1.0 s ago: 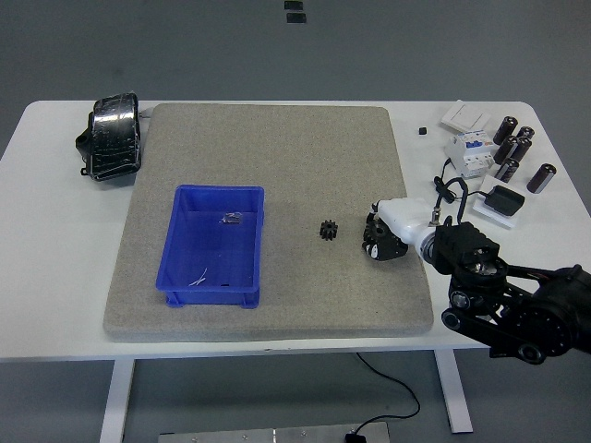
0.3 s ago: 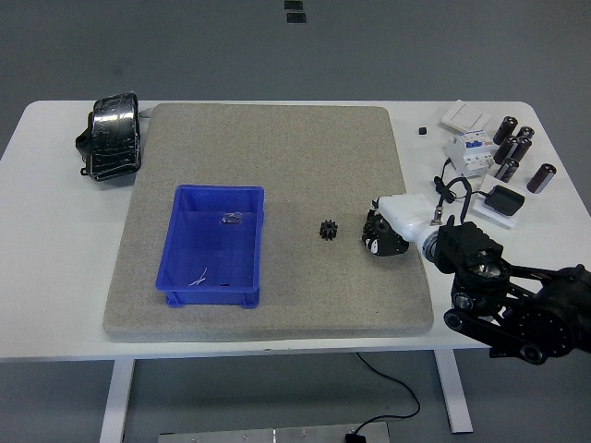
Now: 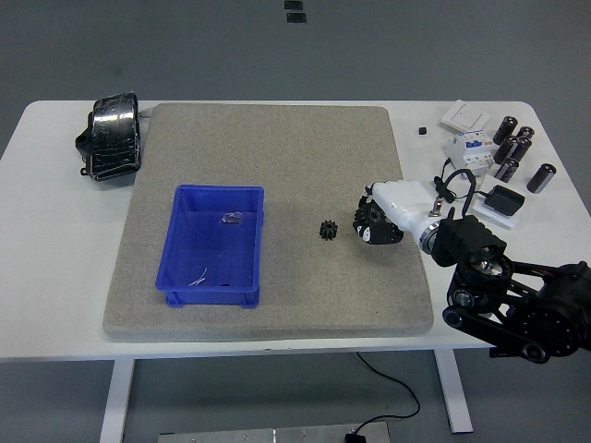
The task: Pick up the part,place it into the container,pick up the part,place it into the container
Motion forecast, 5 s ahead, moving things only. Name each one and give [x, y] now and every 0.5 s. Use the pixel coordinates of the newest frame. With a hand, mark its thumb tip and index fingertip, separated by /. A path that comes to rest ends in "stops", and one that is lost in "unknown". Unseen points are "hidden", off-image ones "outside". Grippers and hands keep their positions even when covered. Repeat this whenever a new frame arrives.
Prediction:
large black gear: [368, 216] [288, 173] [222, 213] [217, 246] [214, 242] [214, 271] [214, 278] stops
white and black robot hand: [356, 225]/[361, 203] [275, 182]/[280, 158] [211, 222]/[213, 198] [209, 258]/[208, 233] [206, 253]/[202, 223] [208, 246]/[205, 208] [292, 206]/[294, 172] [323, 230]/[323, 198] [321, 244]/[320, 215] [321, 244]/[322, 219] [326, 240]/[323, 221]

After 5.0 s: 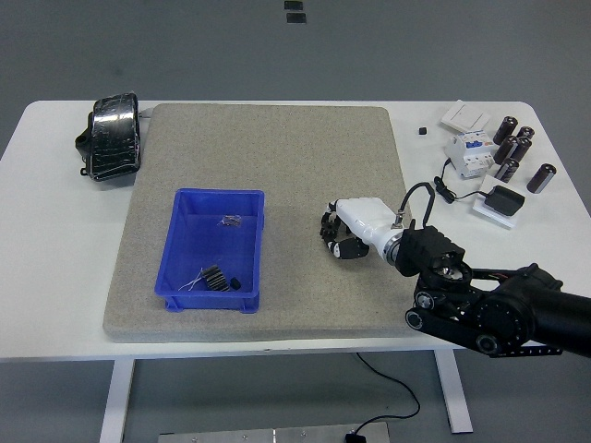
small black gear: [329, 231] [328, 225] [291, 199] [237, 226] [237, 246] [238, 280] stops
white and black robot hand: [326, 240]/[323, 221] [324, 234]/[322, 216] [290, 208]/[286, 188] [236, 236]/[230, 215] [235, 248]/[229, 226] [237, 236]/[230, 215] [277, 179]/[272, 158] [399, 107]/[401, 87] [541, 87]/[551, 68] [587, 129]/[585, 106] [589, 138]/[585, 112]

